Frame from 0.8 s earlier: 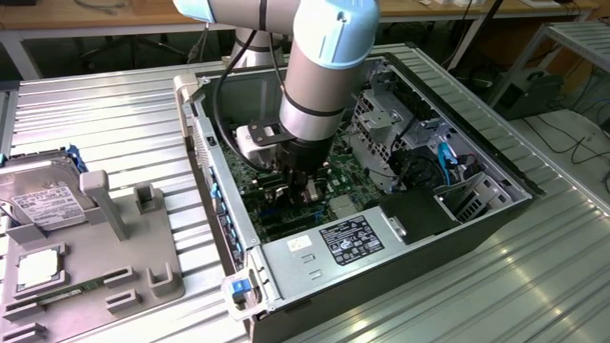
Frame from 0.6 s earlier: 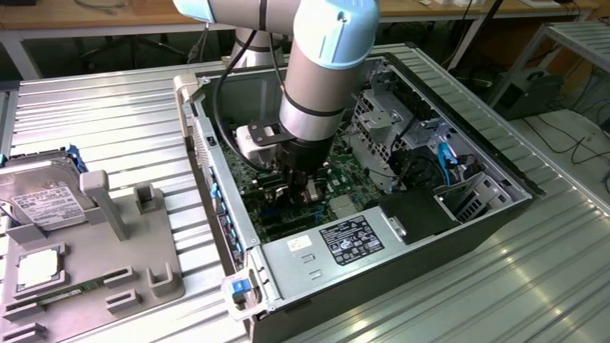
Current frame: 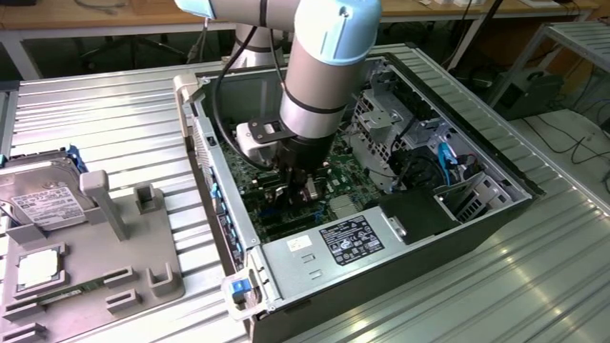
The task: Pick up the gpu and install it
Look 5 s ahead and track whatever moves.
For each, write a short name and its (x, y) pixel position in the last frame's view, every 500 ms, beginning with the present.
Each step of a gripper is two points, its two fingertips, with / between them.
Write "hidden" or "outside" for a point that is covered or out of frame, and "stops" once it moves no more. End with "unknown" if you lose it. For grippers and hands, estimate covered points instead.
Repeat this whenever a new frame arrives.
gripper: (285, 193)/(291, 205) (286, 186)/(292, 199) (288, 177)/(294, 190) (289, 172)/(296, 185) (291, 177)/(294, 181) (292, 179)/(292, 179) (292, 179)/(292, 179) (292, 179)/(292, 179) (292, 179)/(292, 179) (289, 179)/(289, 180) (279, 181)/(280, 182)

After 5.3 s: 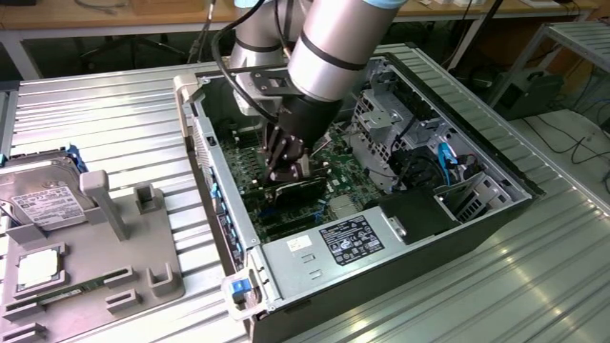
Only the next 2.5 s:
gripper: (269, 183)/(270, 183) (261, 183)/(261, 184) (255, 183)/(255, 183) (247, 182)/(247, 182) (245, 184)/(245, 184) (239, 185)/(239, 185)

